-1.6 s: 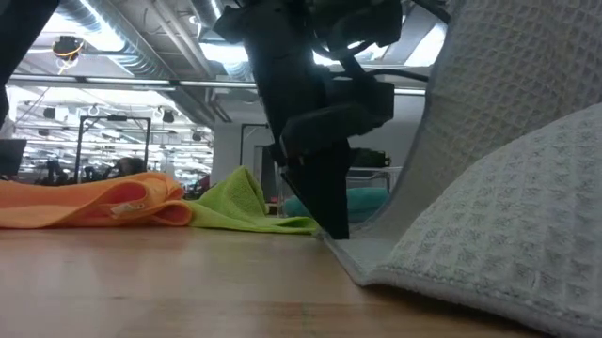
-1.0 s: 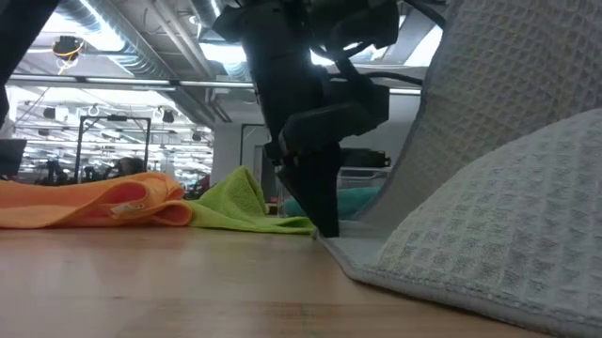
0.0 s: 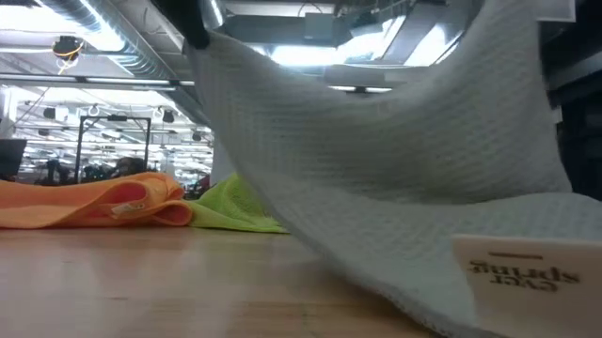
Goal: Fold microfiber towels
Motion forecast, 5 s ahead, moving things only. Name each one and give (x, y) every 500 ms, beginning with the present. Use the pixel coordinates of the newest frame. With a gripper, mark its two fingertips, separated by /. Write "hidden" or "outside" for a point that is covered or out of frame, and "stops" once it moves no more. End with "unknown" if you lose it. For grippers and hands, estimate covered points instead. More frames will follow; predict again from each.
light grey waffle-weave towel: (414, 178) (384, 130) (353, 81) (323, 57) (292, 133) (273, 190) (273, 207) (270, 211) (268, 214) (271, 227) (276, 245)
robot's left gripper: (205, 50)/(205, 50) outside outside outside outside outside (142, 66)/(142, 66) (102, 63)/(102, 63) (94, 38)/(94, 38) (48, 107)/(48, 107) outside
robot's right gripper: outside outside outside outside outside outside (397, 83)/(397, 83) (433, 97)/(433, 97) (449, 80)/(449, 80) (517, 139)/(517, 139) (581, 175)/(567, 175)

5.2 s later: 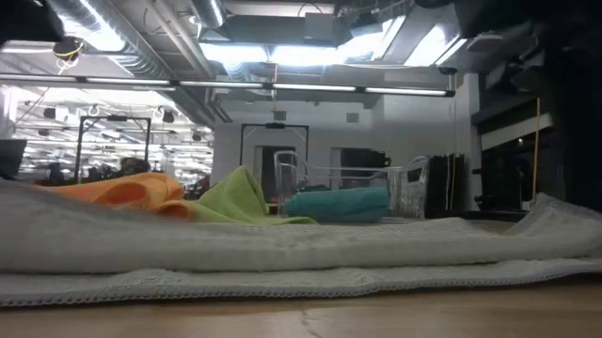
light grey waffle-weave towel: (277, 252) (274, 253) (273, 253) (273, 253) (276, 254) (291, 256) (306, 255) (306, 255) (306, 255) (321, 257) (404, 260)
robot's left gripper: outside outside (37, 150)/(3, 148) (87, 147)/(69, 146) (85, 163)/(66, 160) (125, 166)/(115, 164) (123, 165)/(110, 164) (136, 164)/(126, 163) (172, 166)/(170, 166) (216, 165)/(221, 162) (194, 162)/(195, 157)
robot's right gripper: outside/(596, 177) outside (544, 164)/(520, 161) (456, 146)/(447, 154) (457, 260)/(447, 255) (486, 279)/(462, 268) (481, 202)/(464, 200) (369, 115)/(371, 130) (339, 194)/(345, 202) (375, 253)/(373, 251) (466, 270)/(441, 263)

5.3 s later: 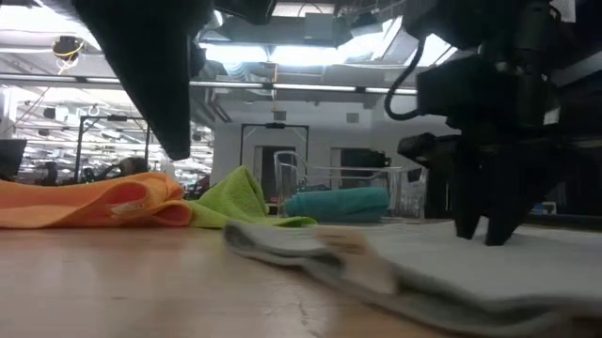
light grey waffle-weave towel: (461, 255) (461, 250) (461, 248) (461, 248) (461, 248) (462, 248) (497, 266) (504, 266) (492, 263) stops
robot's left gripper: (181, 159)/(179, 154) (172, 157)/(162, 152) (178, 156)/(168, 152) (181, 155)/(172, 151) (208, 160)/(206, 157) (222, 163)/(223, 161) stops
robot's right gripper: (500, 251)/(472, 245) (462, 205)/(438, 197) (405, 51)/(398, 66) (429, 148)/(436, 150) (431, 213)/(439, 212) (470, 251)/(472, 244) (539, 260)/(504, 251) (545, 254)/(526, 249) (535, 244)/(509, 243) (450, 196)/(450, 195) (449, 238)/(456, 239)

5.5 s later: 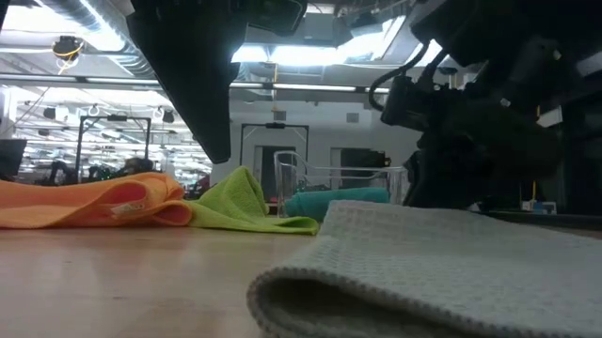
light grey waffle-weave towel: (489, 268) (489, 268) (500, 268) (522, 262) (531, 258) stops
robot's left gripper: (222, 163)/(223, 161) (222, 163)/(223, 161) (223, 163)/(223, 161) (223, 163)/(223, 161) (273, 143)/(275, 135) outside outside outside outside outside outside
robot's right gripper: (404, 245)/(401, 244) (383, 166)/(383, 168) (485, 221)/(479, 221) outside outside outside outside outside outside outside outside

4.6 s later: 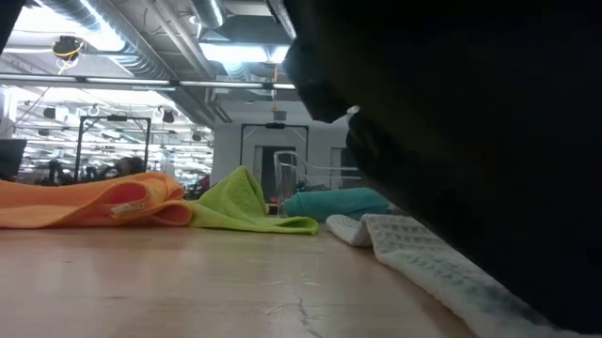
light grey waffle-weave towel: (531, 258) (531, 258) (531, 258) (531, 258) (525, 233) (517, 202) (510, 193) (504, 218) (499, 242) stops
robot's left gripper: outside outside (445, 332)/outside outside (430, 257)/(430, 258) outside (397, 94)/(397, 94) (377, 157)/(377, 157) (372, 162)/(376, 169) (287, 153)/(287, 162) (356, 149)/(354, 153)
robot's right gripper: outside outside outside outside outside outside outside (586, 182)/(585, 181) (592, 208)/(586, 192) (582, 142)/(575, 128) outside

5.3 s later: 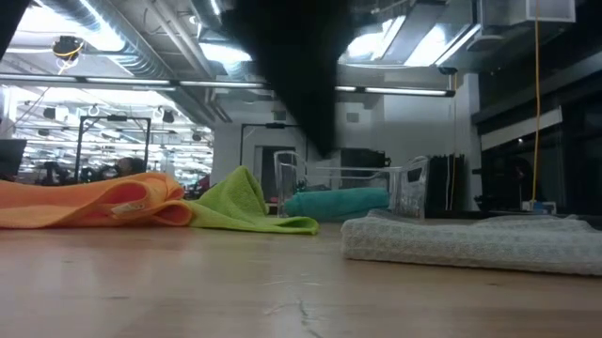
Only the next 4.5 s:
robot's left gripper: (330, 150)/(322, 157) (195, 91)/(168, 93) (297, 12)/outside (351, 104)/(349, 94) (376, 158)/(372, 157) (390, 142)/(393, 135) (407, 119)/(416, 102) (406, 117)/(417, 105) (408, 141)/(415, 135) (400, 193)/(399, 209)

